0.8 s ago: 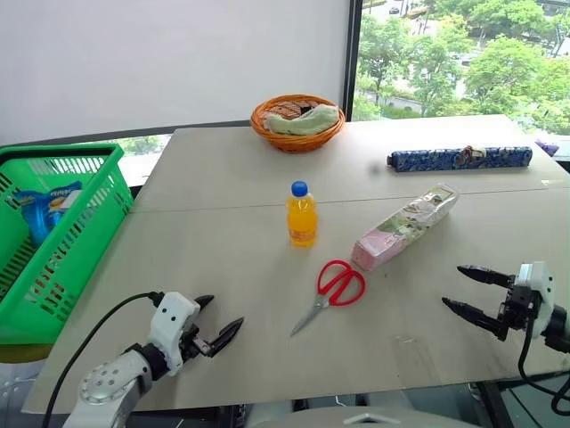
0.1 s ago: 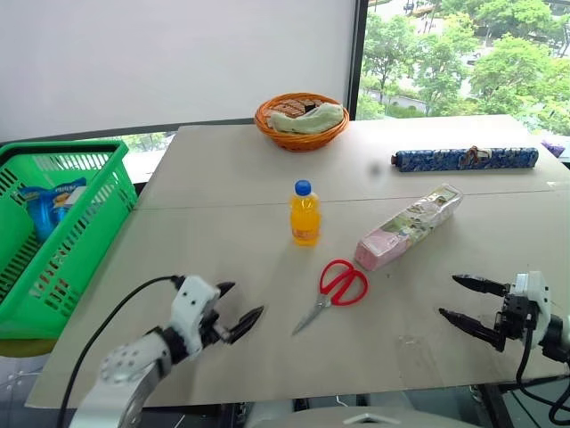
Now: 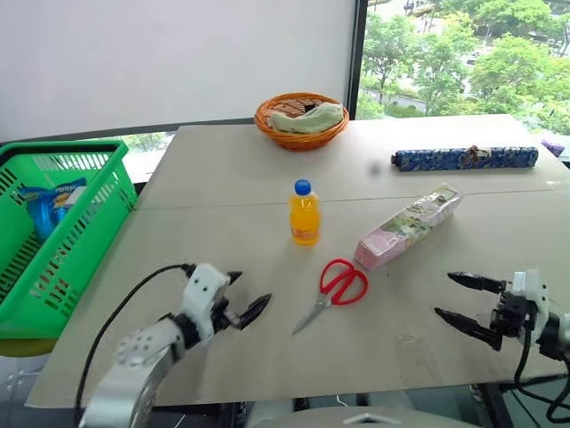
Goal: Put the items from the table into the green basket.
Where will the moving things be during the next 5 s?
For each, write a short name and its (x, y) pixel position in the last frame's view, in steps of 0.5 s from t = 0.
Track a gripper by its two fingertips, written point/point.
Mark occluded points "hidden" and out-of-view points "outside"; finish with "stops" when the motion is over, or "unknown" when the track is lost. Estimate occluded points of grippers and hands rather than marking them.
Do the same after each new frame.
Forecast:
red-handled scissors: (334, 292) (329, 292) (328, 292) (325, 291) (318, 291) (290, 293) (224, 273) (247, 183) (244, 162) (243, 169) (248, 167)
orange juice bottle: (305, 215) (298, 214) (292, 214) (287, 215) (284, 216) (286, 215) (303, 211) (306, 211) (290, 212) stops
long pink package: (409, 227) (401, 225) (395, 223) (390, 223) (387, 223) (390, 222) (407, 225) (411, 227) (395, 223) stops
left gripper: (242, 272)/(272, 293) (287, 275)/(316, 288) (310, 273)/(334, 281) (314, 273)/(331, 277) (313, 273)/(324, 276) (288, 272)/(297, 275) (216, 251)/(223, 254) (222, 138)/(239, 136) (216, 91)/(247, 94) (252, 143)/(282, 161) (285, 186)/(311, 212)
right gripper: (446, 274)/(434, 309) (412, 265)/(401, 311) (407, 266)/(395, 315) (413, 265)/(399, 312) (417, 260)/(401, 305) (413, 255)/(398, 299) (397, 246)/(385, 290) (400, 163)/(375, 197) (411, 145)/(378, 174) (414, 156)/(381, 185) (398, 192)/(374, 224)

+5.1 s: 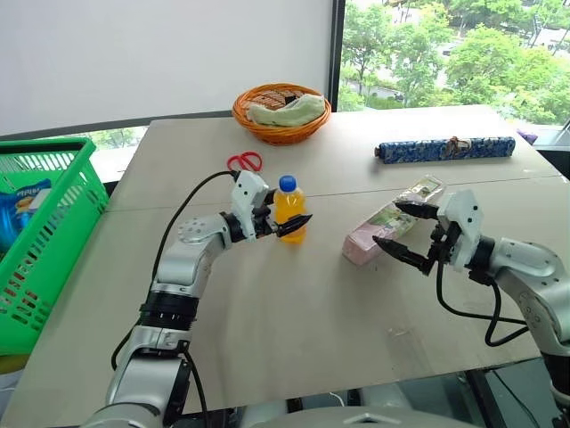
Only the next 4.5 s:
red-handled scissors: (248, 167) (248, 167) (248, 167) (268, 165) (268, 166) (238, 174) (226, 179) (232, 178) (252, 171) (270, 167)
long pink package: (394, 219) (394, 219) (396, 222) (411, 226) (412, 227) (384, 220) (378, 221) (301, 192) (117, 125) (34, 127)
left gripper: (287, 189)/(313, 215) (284, 186)/(309, 202) outside outside (221, 113)/(255, 132) (331, 181)/(356, 202) (360, 210)/(373, 222) (292, 196)/(305, 202) (125, 154)/(153, 160) (49, 163)/(82, 168)
right gripper: (394, 204)/(371, 236) (389, 201)/(367, 234) (378, 179)/(366, 222) (367, 170)/(360, 217) (402, 187)/(384, 222) (460, 229)/(431, 253) (473, 237)/(441, 260) (447, 218)/(418, 247) (384, 174)/(364, 217) (353, 152)/(338, 202)

